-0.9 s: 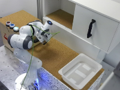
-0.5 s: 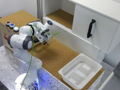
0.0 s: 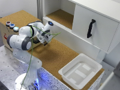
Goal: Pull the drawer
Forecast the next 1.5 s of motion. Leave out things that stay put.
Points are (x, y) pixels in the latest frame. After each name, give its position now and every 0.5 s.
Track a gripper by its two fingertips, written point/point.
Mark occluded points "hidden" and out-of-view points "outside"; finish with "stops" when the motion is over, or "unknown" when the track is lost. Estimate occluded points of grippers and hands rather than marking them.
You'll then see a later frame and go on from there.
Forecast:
gripper: (44, 40)/(43, 39) (44, 40)/(43, 39) (45, 43)/(43, 41) (47, 44)/(42, 40)

